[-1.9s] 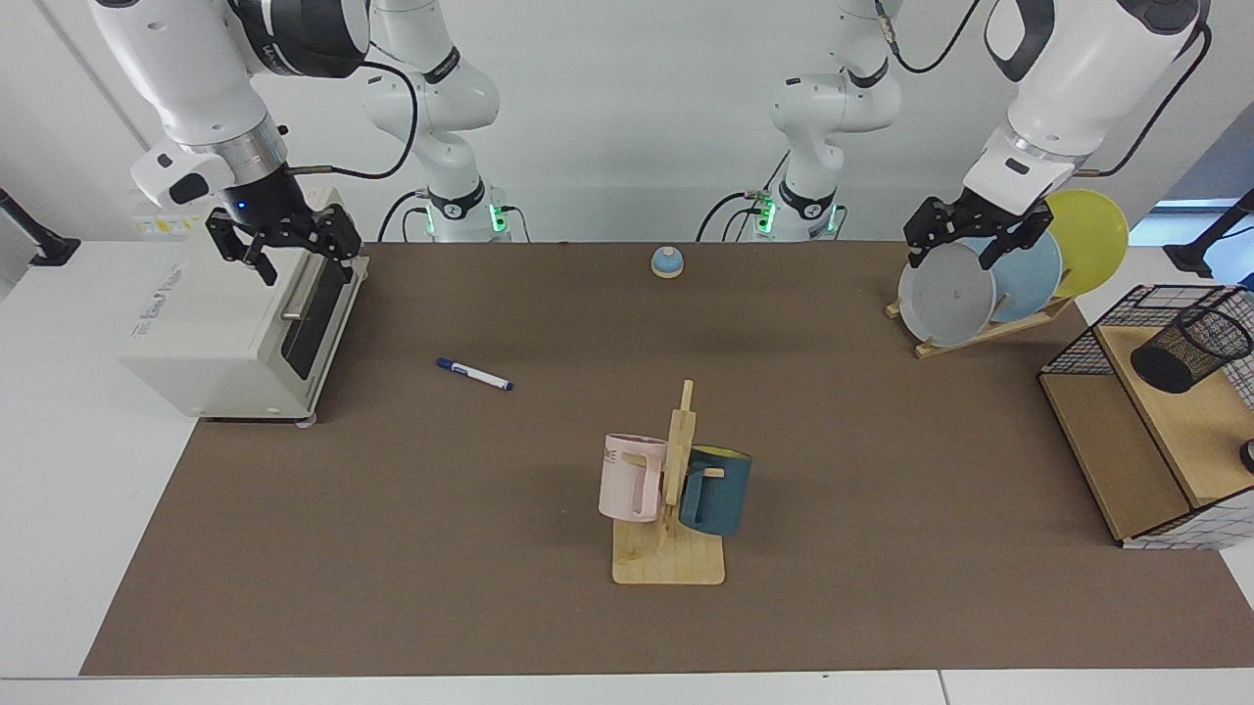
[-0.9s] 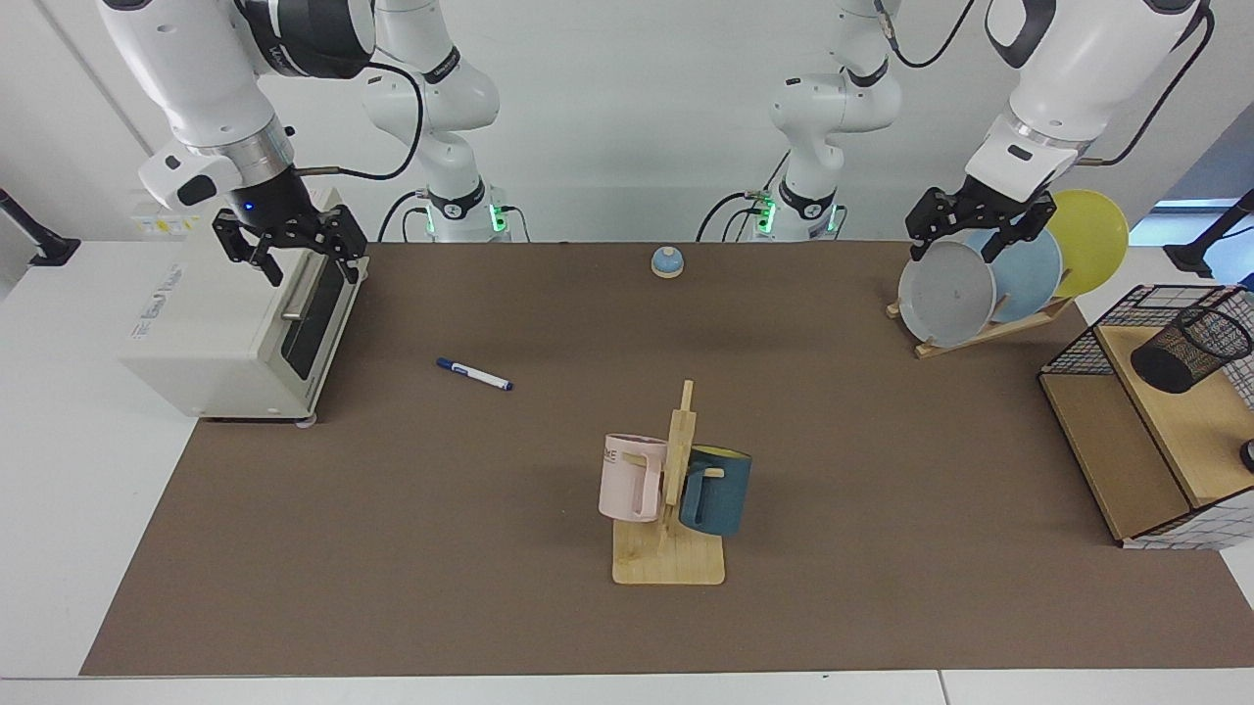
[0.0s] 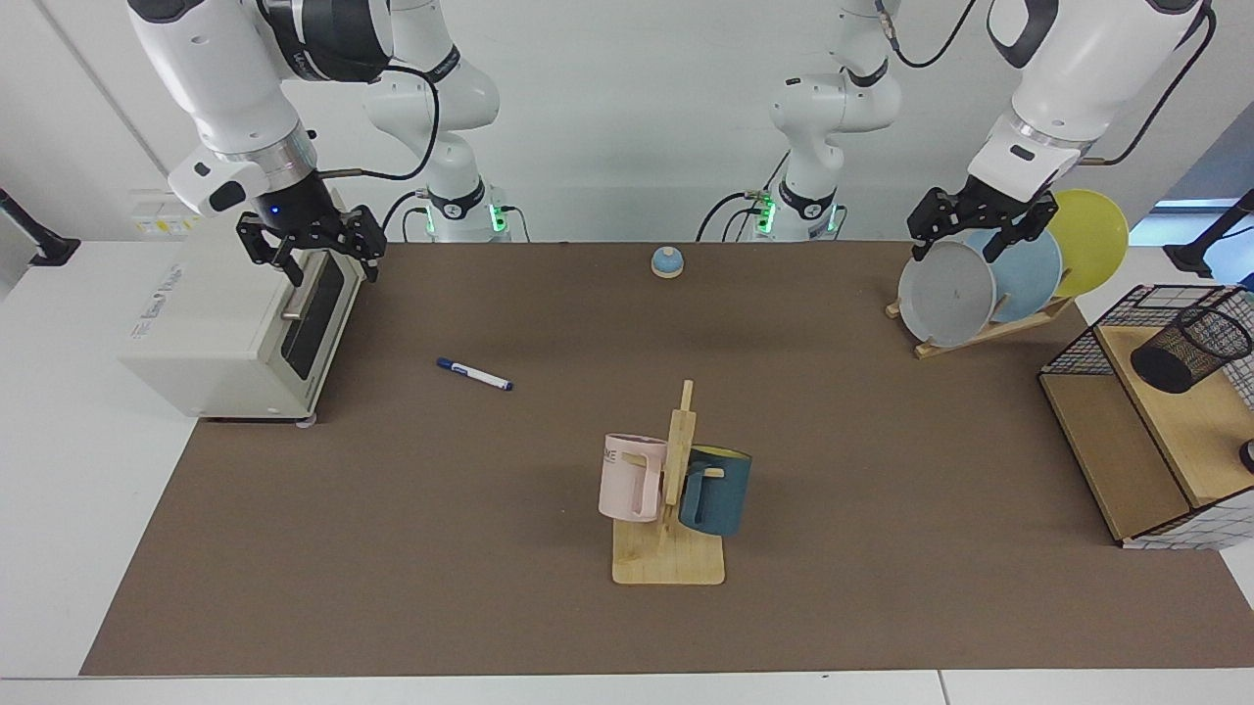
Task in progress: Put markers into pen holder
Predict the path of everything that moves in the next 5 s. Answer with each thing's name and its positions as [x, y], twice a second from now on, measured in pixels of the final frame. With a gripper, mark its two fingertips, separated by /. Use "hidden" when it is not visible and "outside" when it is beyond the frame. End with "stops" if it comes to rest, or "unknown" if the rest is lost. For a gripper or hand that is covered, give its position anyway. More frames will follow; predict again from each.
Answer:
white marker with blue cap: [474, 374] [474, 374] [474, 374] [474, 374] [474, 374] [474, 374] [474, 374] [480, 367] [520, 354] [556, 343] [581, 318]
robot's left gripper: [919, 256]/[987, 258] [919, 256]/[987, 257] [919, 256]/[987, 257] [919, 256]/[987, 257] [919, 256]/[987, 257] [919, 256]/[987, 257] [920, 255]/[988, 256] [918, 251]/[986, 252] [892, 245]/[961, 250] [858, 240]/[923, 260] [835, 250]/[883, 293]
robot's right gripper: [301, 284]/[371, 280] [325, 274]/[382, 288] [400, 281]/[424, 321] [445, 333]/[450, 377] [455, 341]/[455, 385] [462, 346]/[462, 389] [464, 347]/[466, 387] [467, 362]/[470, 378] [491, 362]/[493, 369] [553, 340]/[556, 347] [592, 308]/[594, 314]

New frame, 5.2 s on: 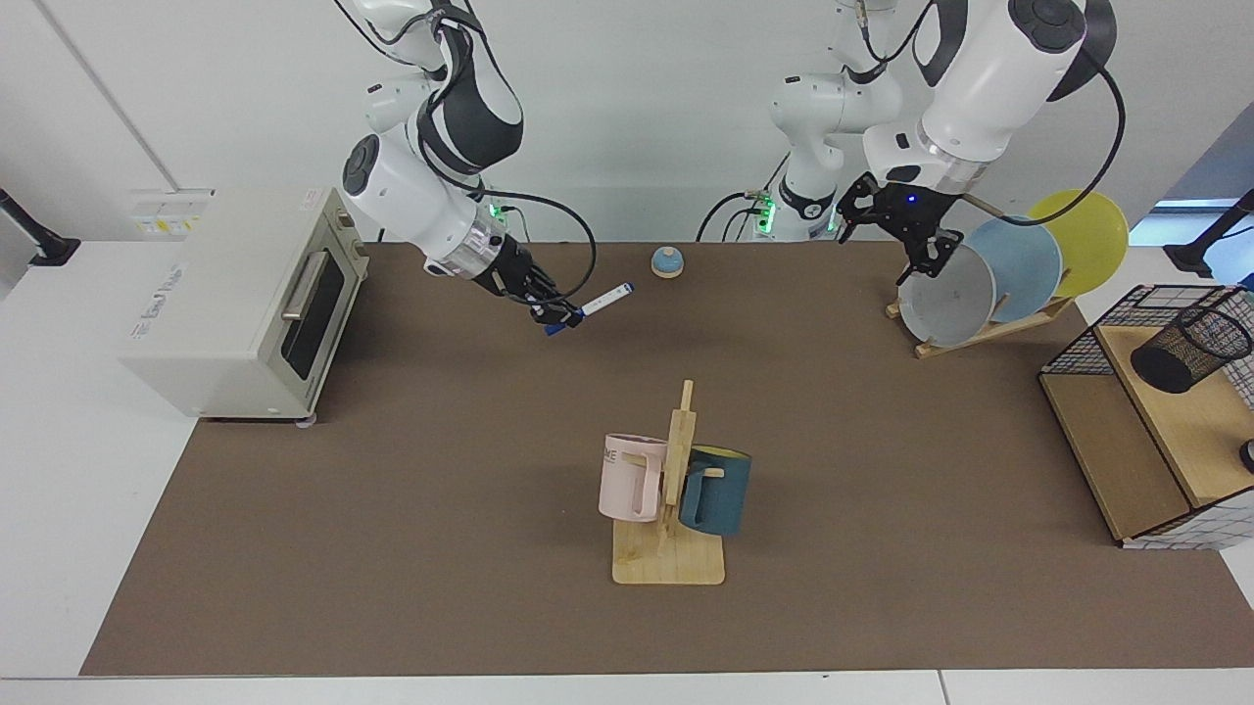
white marker with blue cap: [590, 307] [716, 260] [729, 255] [729, 255] [729, 255] [729, 255] [788, 270] [906, 290] [1044, 290] [1128, 286] [1212, 297]
robot's left gripper: [829, 257]/[869, 303] [799, 243]/[820, 293] [785, 218]/[798, 260] [771, 220]/[780, 254] [762, 244]/[764, 253] [761, 245]/[763, 253] [815, 253]/[819, 262] [928, 268]/[935, 277] [1083, 262]/[1091, 271] [1226, 252]/[1236, 262] outside
robot's right gripper: [622, 290]/[625, 296] [697, 270]/[699, 275] [714, 264]/[717, 269] [714, 265]/[716, 271] [714, 265]/[716, 271] [714, 263]/[717, 273] [686, 260]/[704, 288] [561, 298]/[599, 318] [416, 305]/[470, 314] [316, 289]/[382, 286] [314, 273]/[383, 269]

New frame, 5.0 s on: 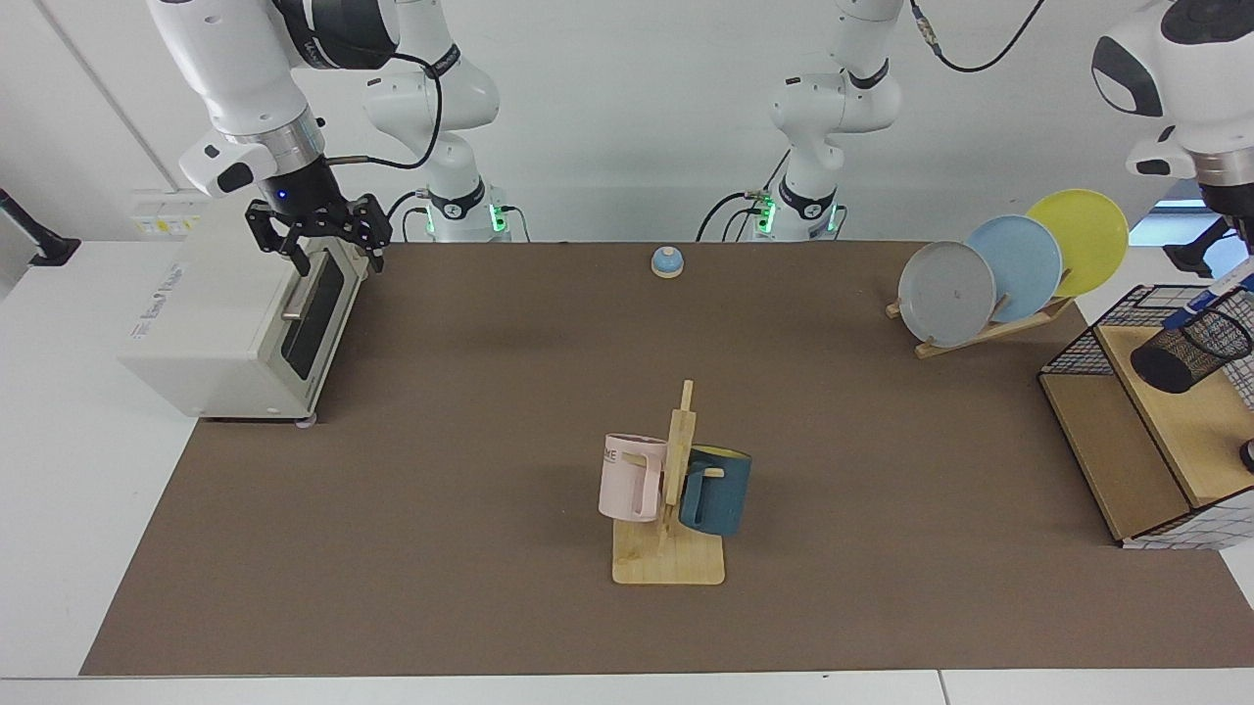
white marker with blue cap: [1209, 296] [1245, 313] [1248, 335] [1239, 341] [1218, 346] stops
robot's left gripper: outside outside outside outside [1190, 298]/[1231, 355] [1064, 339]/[1117, 387] [936, 355]/[998, 388] [902, 346]/[969, 367] [928, 327]/[1002, 349] [911, 291]/[981, 292] [904, 296]/[971, 297]

